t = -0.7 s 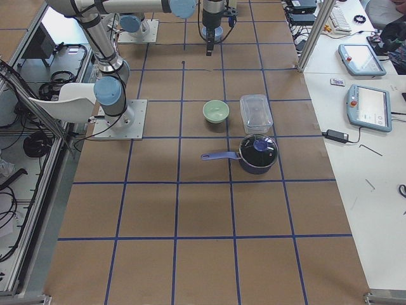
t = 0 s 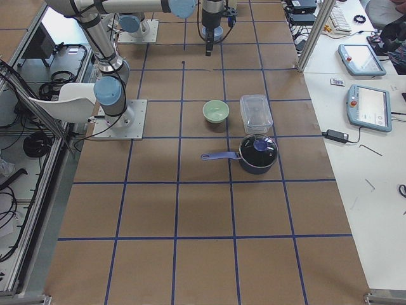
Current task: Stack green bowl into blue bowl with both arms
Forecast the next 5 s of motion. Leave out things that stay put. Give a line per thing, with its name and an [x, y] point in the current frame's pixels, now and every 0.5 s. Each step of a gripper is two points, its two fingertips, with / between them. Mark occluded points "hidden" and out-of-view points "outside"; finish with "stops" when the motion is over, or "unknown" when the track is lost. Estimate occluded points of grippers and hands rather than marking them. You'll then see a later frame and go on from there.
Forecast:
blue bowl: [212, 34] [212, 34] [212, 34] [212, 34] [212, 34] [212, 34] [212, 34] [212, 34] [213, 36] [218, 43] [218, 50]
right gripper: [208, 56]/[208, 53] [208, 56]/[208, 54] [207, 57]/[207, 55] [206, 58]/[206, 56] [206, 62]/[206, 59] [207, 67]/[207, 64] [212, 81]/[212, 78] [217, 95]/[217, 92] [220, 106]/[220, 103] [218, 109]/[218, 106] [221, 105]/[221, 102]
left gripper: outside outside outside outside outside outside outside outside [213, 31]/[213, 29] [217, 38]/[217, 36] [216, 45]/[216, 43]

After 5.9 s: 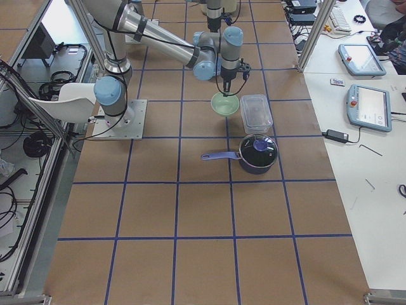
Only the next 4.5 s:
green bowl: [225, 104] [228, 81] [224, 69] [220, 59] [218, 60] [215, 62] stops
right gripper: [226, 96]/[226, 94] [230, 75]/[230, 73] [226, 62]/[226, 61] [222, 52]/[222, 50] [221, 53]/[221, 50] [220, 53]/[220, 50] [222, 54]/[222, 51] [231, 57]/[231, 54] [222, 58]/[222, 55] [213, 59]/[213, 56]

